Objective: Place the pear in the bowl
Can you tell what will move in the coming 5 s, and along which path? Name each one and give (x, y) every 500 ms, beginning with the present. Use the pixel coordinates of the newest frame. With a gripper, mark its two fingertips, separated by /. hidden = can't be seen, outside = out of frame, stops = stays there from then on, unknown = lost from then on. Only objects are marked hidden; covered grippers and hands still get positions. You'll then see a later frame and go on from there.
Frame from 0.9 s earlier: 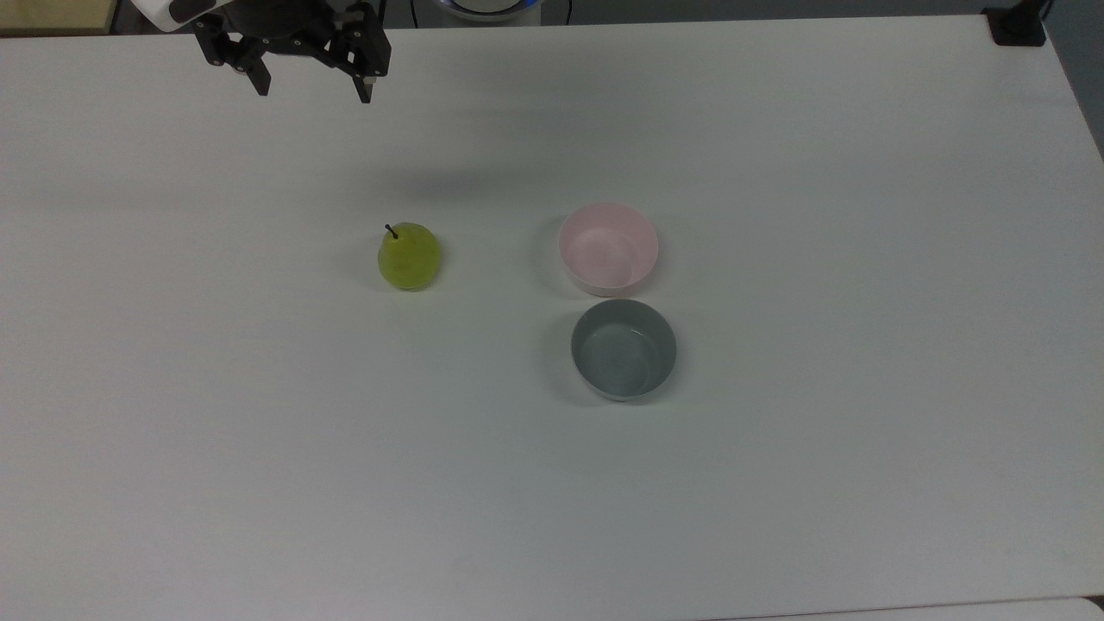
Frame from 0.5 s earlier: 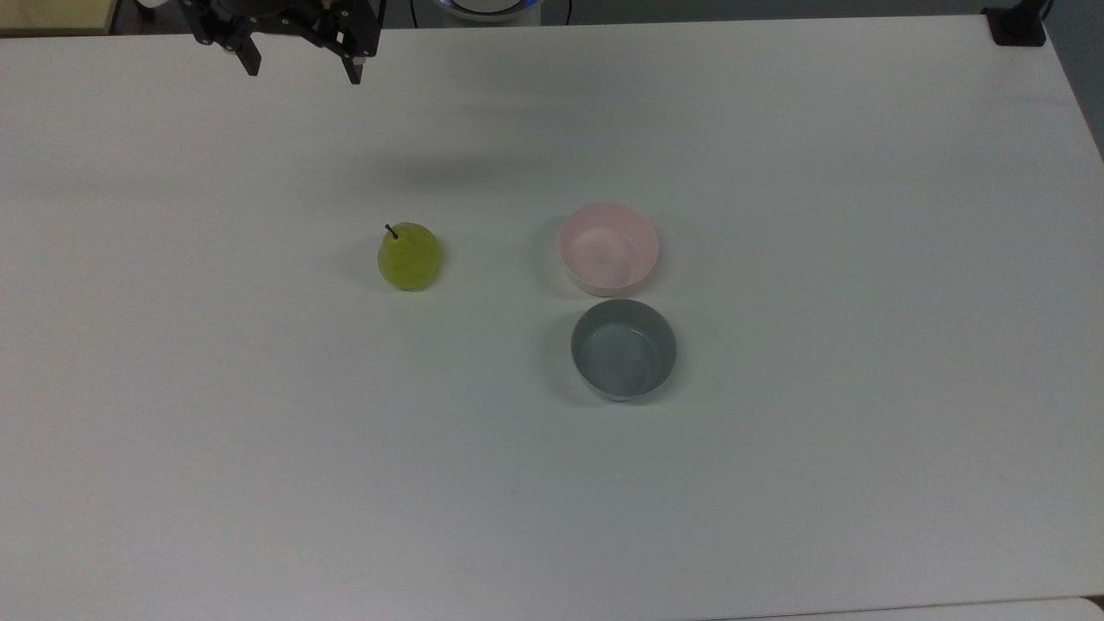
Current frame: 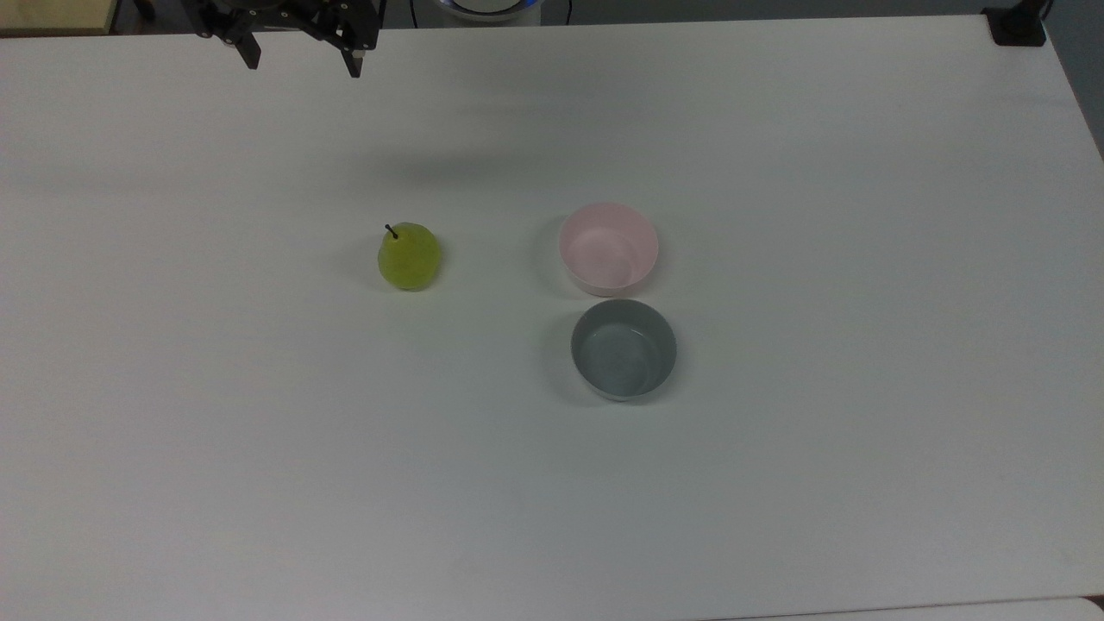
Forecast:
green pear: (409, 257) (409, 257) (409, 257) (409, 257) (409, 257) (409, 257) (413, 253) (406, 246) (353, 196) (422, 196) (581, 190)
gripper: (261, 60)/(353, 69) (261, 60)/(353, 69) (287, 76)/(378, 82) (302, 101)/(391, 105) (327, 167)/(410, 166) (381, 225)/(459, 219) (384, 255)/(453, 246) (387, 254)/(442, 247) (321, 197)/(385, 193) (389, 199)/(454, 196) (553, 194)/(615, 186)

